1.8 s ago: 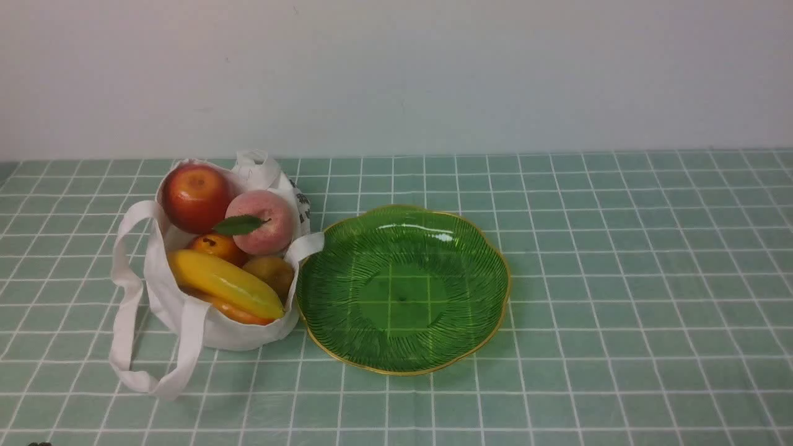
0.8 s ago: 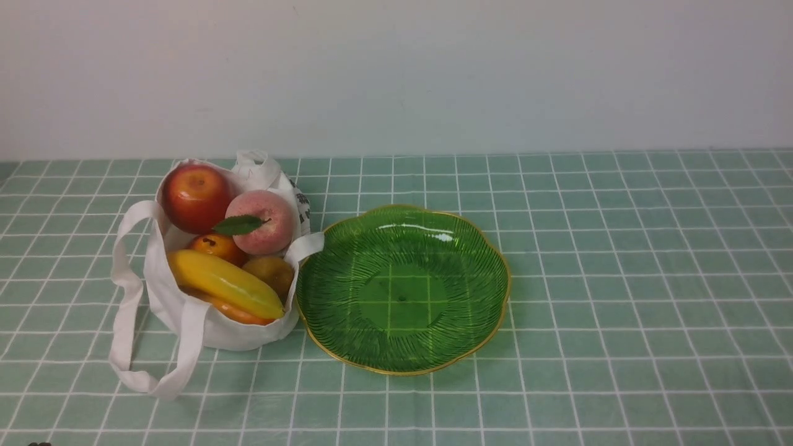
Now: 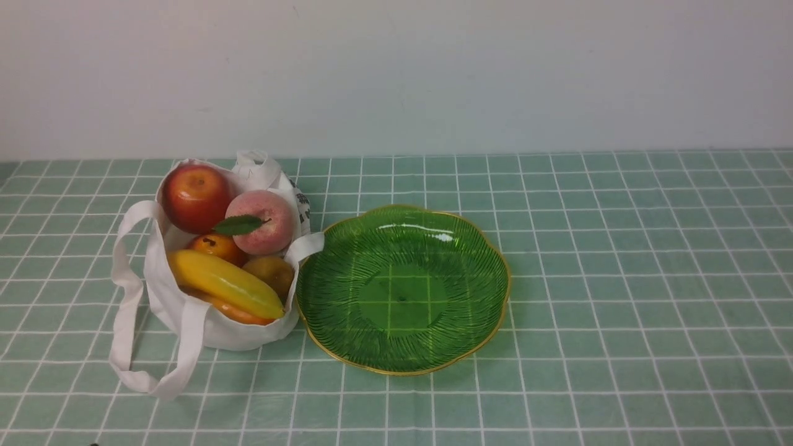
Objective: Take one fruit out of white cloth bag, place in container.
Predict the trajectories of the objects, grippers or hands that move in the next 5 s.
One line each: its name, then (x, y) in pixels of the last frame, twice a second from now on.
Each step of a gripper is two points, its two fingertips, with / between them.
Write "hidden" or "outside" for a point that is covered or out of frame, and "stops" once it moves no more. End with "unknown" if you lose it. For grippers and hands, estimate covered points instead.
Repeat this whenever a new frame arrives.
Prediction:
robot's left gripper: outside outside (78, 407)/(78, 407) (171, 264)/(200, 262) (205, 240)/(263, 244) (189, 289)/(253, 275) (206, 289)/(262, 267) (222, 295)/(268, 276) (202, 280)/(202, 280) (198, 255)/(214, 251) (183, 261)/(227, 241)

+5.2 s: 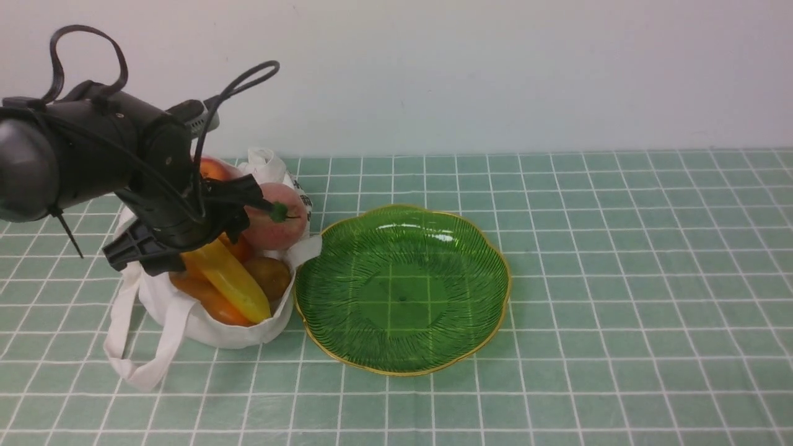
yellow banana: (221, 268) (217, 271) (224, 252) (332, 230) (399, 239) (439, 268) (428, 287) stops
robot's left gripper: (186, 261)/(228, 239) (203, 275)/(230, 261) (176, 247)/(205, 229) (290, 189)/(320, 171) (402, 246)/(430, 237) (415, 253)/(465, 234) (276, 135)/(278, 135) (112, 309)/(112, 309) (82, 307)/(82, 307) (90, 308)/(90, 308) (2, 392)/(2, 392)

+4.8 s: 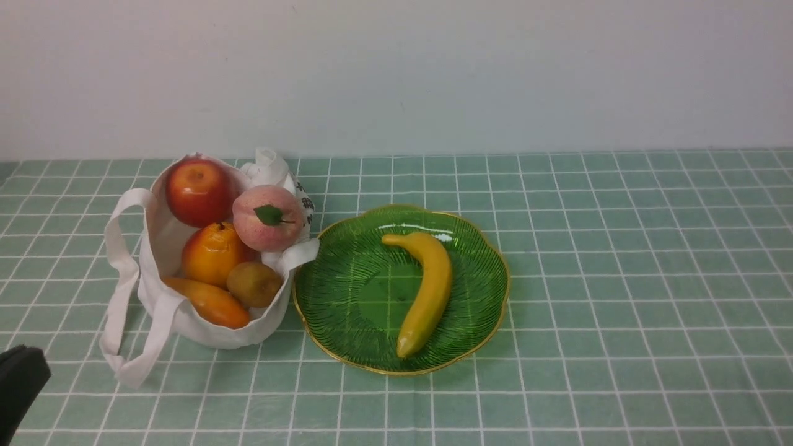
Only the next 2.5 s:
robot's left gripper: (35, 359)/(35, 359) (16, 422)/(16, 422) outside stops

